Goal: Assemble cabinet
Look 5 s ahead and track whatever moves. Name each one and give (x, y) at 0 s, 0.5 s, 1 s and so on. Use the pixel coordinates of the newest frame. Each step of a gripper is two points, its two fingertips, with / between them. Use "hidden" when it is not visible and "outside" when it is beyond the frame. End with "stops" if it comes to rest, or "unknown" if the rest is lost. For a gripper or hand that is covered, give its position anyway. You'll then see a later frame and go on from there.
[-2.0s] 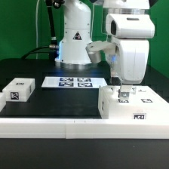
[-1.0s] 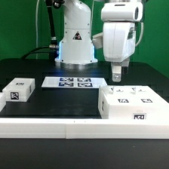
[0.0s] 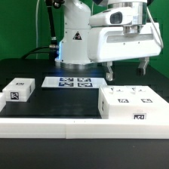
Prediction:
white cabinet body with doors: (132, 102) (132, 102) (132, 102) (132, 102) (132, 102) (132, 102) (132, 102) (132, 102) (131, 102) (130, 100) (130, 98)
gripper: (114, 80)/(139, 76) (114, 80)/(145, 77) (109, 84)/(141, 84) (109, 85)/(141, 85) (108, 91)/(140, 90) (108, 91)/(140, 91) (103, 101)/(135, 101) (106, 102)/(136, 101) (115, 102)/(127, 102) (121, 102)/(121, 102) (121, 93)/(121, 93)

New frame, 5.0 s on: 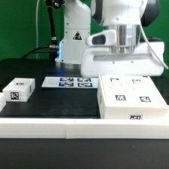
white cabinet body with doors: (130, 98) (131, 96) (132, 93) (134, 89) (135, 89) (133, 90) (135, 92) stops
gripper: (121, 93)/(121, 93) (124, 82)/(124, 82) (123, 82)/(123, 82) (128, 66)/(128, 66) (128, 66)/(128, 66) (128, 55)/(128, 55) (129, 54)/(129, 54) (130, 55)/(130, 55) (118, 55)/(142, 54) (105, 58)/(139, 59) (100, 64)/(133, 65)

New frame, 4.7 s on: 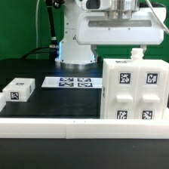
white rectangular cabinet top: (19, 90) (19, 90) (19, 90) (19, 90) (19, 90) (19, 90) (19, 90) (19, 90) (20, 90) (23, 86) (41, 68)
gripper: (101, 63)/(134, 63) (100, 64)/(133, 65) (71, 69)/(103, 70) (53, 70)/(85, 70) (25, 73)/(56, 74) (7, 76)/(38, 77) (2, 80)/(32, 81) (3, 86)/(33, 87) (7, 87)/(32, 88) (9, 87)/(30, 88) (25, 66)/(47, 67)

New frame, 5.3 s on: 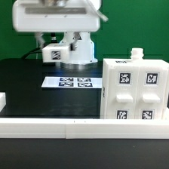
white rectangular cabinet top: (57, 53) (68, 49) (78, 46) (117, 33) (132, 35) (136, 40) (138, 44) (140, 48) (142, 50) stops
gripper: (46, 51)/(68, 51) (65, 42)/(90, 42) (70, 41)/(94, 42) (101, 30)/(128, 30) (114, 32)/(142, 31) (120, 37)/(148, 37) (123, 38)/(152, 38) (122, 44)/(150, 44) (124, 47)/(152, 47) stops

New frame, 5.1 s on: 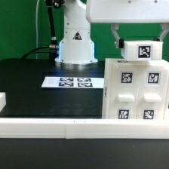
gripper: (124, 47)/(153, 47) (125, 47)/(154, 48) (132, 47)/(155, 49) (138, 47)/(152, 50) (141, 47)/(149, 50) (145, 46)/(149, 50) (148, 36)/(155, 38) (144, 35)/(167, 37) (141, 35)/outside (135, 36)/outside (137, 36)/outside

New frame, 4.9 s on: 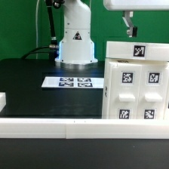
white rectangular cabinet top: (139, 51) (139, 51) (139, 51) (139, 51) (140, 51) (140, 51) (142, 52) (143, 52) (141, 52) (139, 53) (140, 54)
gripper: (136, 36)/outside (140, 38)/outside (145, 42)/(158, 37) (137, 52)/(146, 45) (137, 52)/(144, 47) (134, 51)/(146, 47) (130, 51)/(151, 48) (127, 51)/(155, 50) (128, 50)/(158, 50) (128, 51)/(155, 51) (133, 52)/(153, 51)

